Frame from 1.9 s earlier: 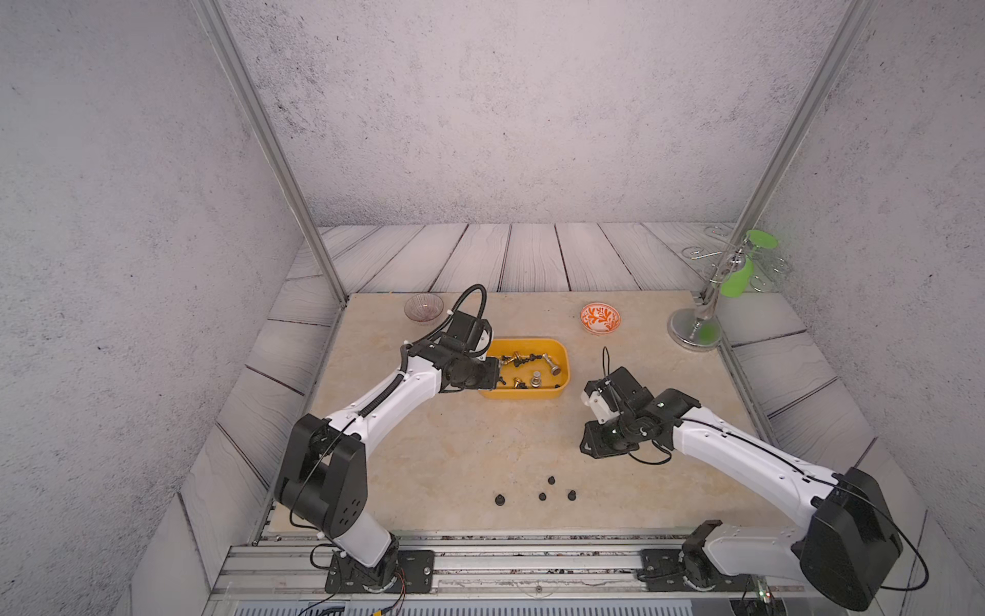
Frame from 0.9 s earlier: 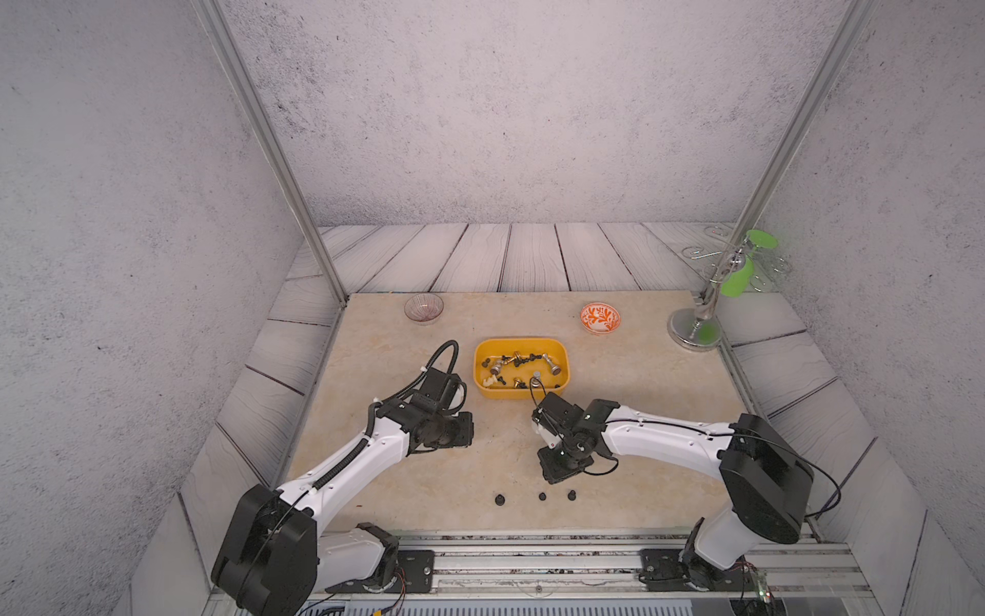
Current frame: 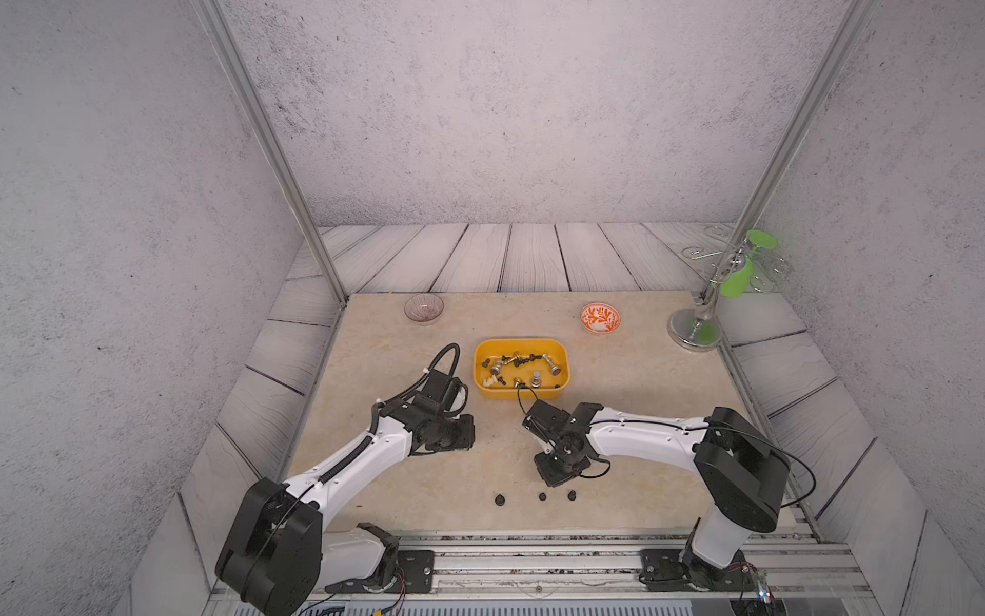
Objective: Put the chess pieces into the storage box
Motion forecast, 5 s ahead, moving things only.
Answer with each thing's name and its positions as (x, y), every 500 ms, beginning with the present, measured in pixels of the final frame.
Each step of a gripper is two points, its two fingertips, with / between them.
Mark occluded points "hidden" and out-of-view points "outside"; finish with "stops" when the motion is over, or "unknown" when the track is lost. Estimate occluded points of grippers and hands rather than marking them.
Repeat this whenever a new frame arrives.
robot's left gripper: (466, 439)/(474, 438) (467, 439)/(474, 438) (467, 440)/(474, 439) (469, 440)/(476, 439) (472, 442)/(480, 441) (476, 444)/(483, 444) (478, 447)/(486, 447) (478, 454)/(486, 454) (482, 465)/(490, 466) (485, 470)/(493, 473) (493, 481)/(501, 484)
robot's right gripper: (548, 481)/(556, 477) (552, 480)/(555, 478) (544, 431)/(547, 430) (551, 355)/(554, 354) (545, 358)/(548, 357) (544, 358)/(551, 356) (546, 357)/(553, 355) (554, 364)/(562, 362) (572, 393)/(580, 391) (587, 421)/(596, 420) (588, 424)/(597, 423)

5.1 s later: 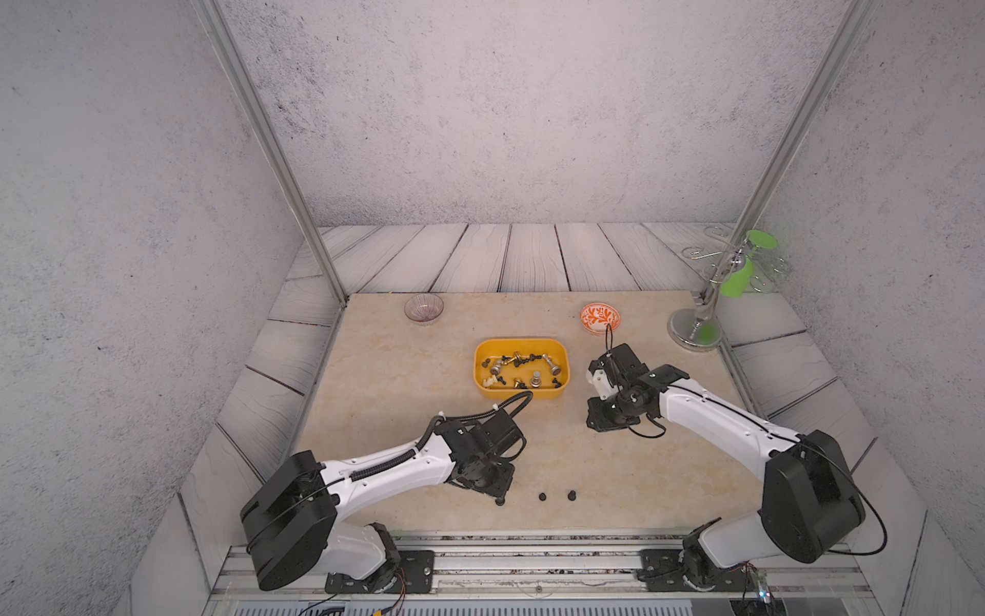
large black chess piece: (500, 499) hidden hidden hidden hidden hidden hidden (494, 357) stops
robot's left gripper: (494, 485)/(503, 488) (499, 495)/(507, 499) (499, 499)/(506, 502) (499, 495)/(503, 497) (503, 419)/(507, 420) (493, 349)/(497, 350) (484, 348)/(488, 349) (486, 340)/(493, 341) (486, 344)/(493, 344) (480, 347)/(488, 347) (475, 359)/(483, 360)
robot's right gripper: (588, 424)/(597, 423) (588, 424)/(596, 423) (587, 424)/(596, 423) (587, 424)/(596, 423) (587, 423)/(595, 421) (589, 423)/(598, 423) (594, 429)/(603, 428) (597, 430)/(607, 430) (598, 433)/(609, 432) (595, 450)/(605, 449) (570, 474)/(580, 471)

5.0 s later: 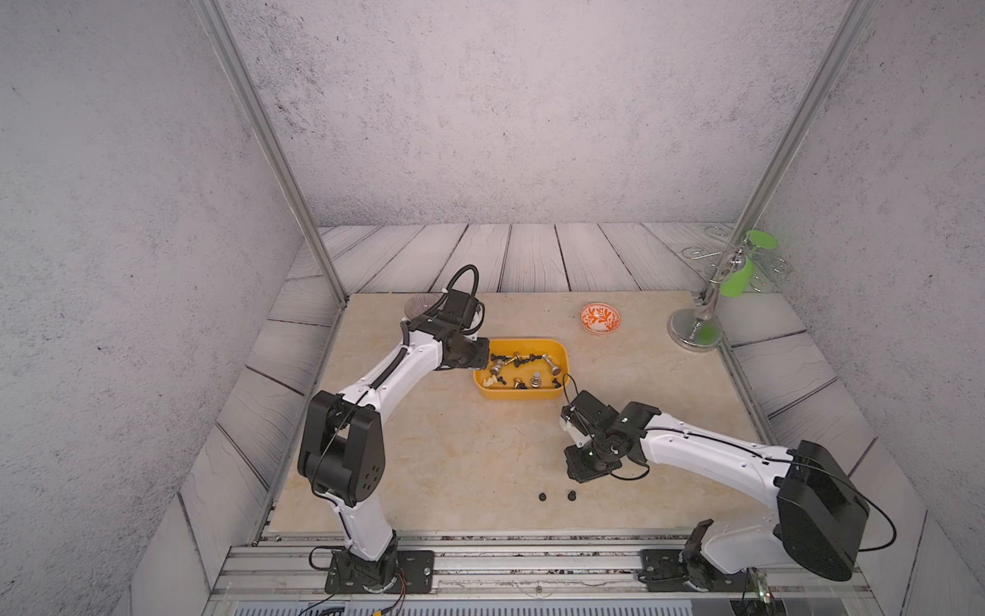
black chess piece: (571, 494) (571, 494) hidden hidden hidden hidden hidden (543, 365) stops
robot's left gripper: (475, 359)/(483, 360) (473, 375)/(481, 375) (473, 382)/(480, 382) (472, 383)/(480, 383) (471, 385)/(479, 385) (465, 396)/(473, 396) (463, 410)/(471, 410) (464, 420)/(473, 420) (469, 424)/(477, 424) (479, 432)/(487, 433) (497, 440)/(505, 441)
robot's right gripper: (570, 474)/(580, 471) (565, 486)/(575, 482) (568, 492)/(577, 489) (571, 492)/(576, 490) (566, 464)/(570, 463) (563, 364)/(567, 363) (542, 352)/(546, 351) (539, 358)/(547, 356) (540, 360)/(549, 358) (547, 368)/(556, 365) (561, 381)/(570, 378)

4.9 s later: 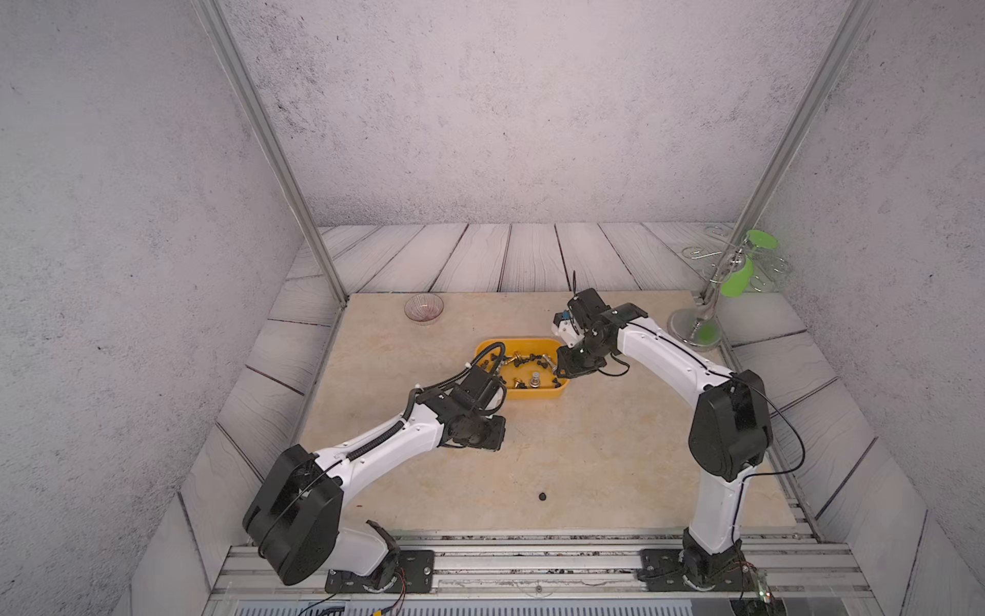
small black chess piece: (542, 496) (542, 496) (542, 496) (542, 496) hidden hidden hidden hidden hidden hidden (494, 370)
robot's left gripper: (493, 439)/(501, 440) (515, 447)/(523, 449) (528, 463)/(536, 467) (540, 481)/(548, 486) (543, 489)/(551, 494) (539, 494)/(547, 499) (540, 491)/(543, 493) (524, 384)/(527, 385) (515, 354)/(518, 355) (499, 344)/(503, 344) (492, 340)/(502, 341)
robot's right gripper: (558, 375)/(566, 373) (574, 407)/(583, 405) (586, 426)/(596, 424) (589, 431)/(599, 429) (598, 433)/(608, 432) (601, 431)/(611, 430) (603, 429)/(613, 429) (605, 430)/(615, 429) (608, 428)/(619, 427) (612, 431)/(622, 430) (614, 430)/(628, 429)

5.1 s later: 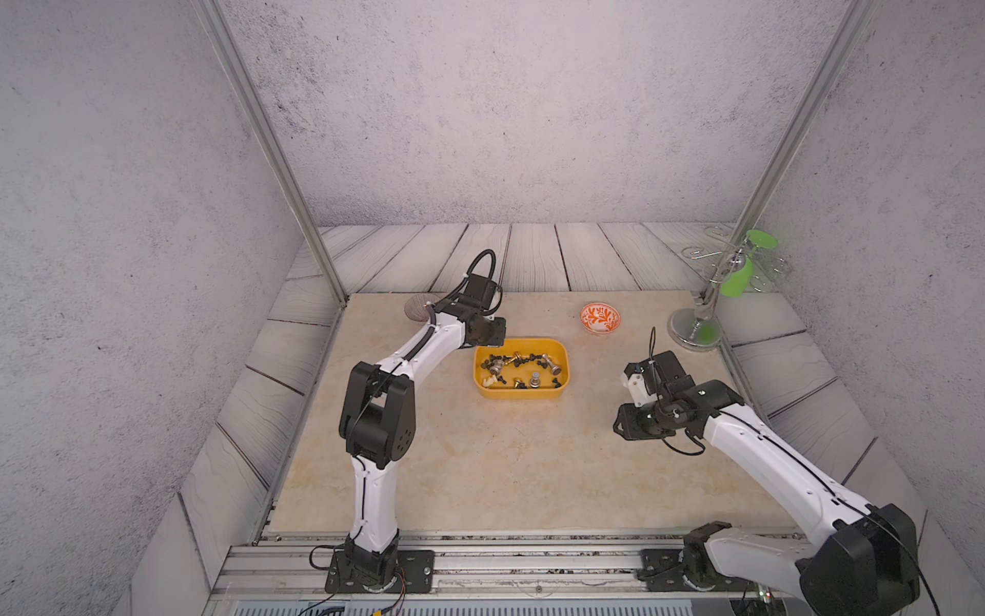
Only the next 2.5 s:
robot's left gripper: (490, 336)/(500, 337) (471, 326)/(481, 326) (429, 332)/(449, 331) (374, 375)/(405, 370) (362, 388)/(400, 380) (365, 383)/(403, 376)
robot's right gripper: (615, 429)/(630, 428) (618, 424)/(637, 423) (614, 404)/(654, 403) (633, 401)/(674, 397) (649, 377)/(688, 380) (641, 376)/(679, 377)

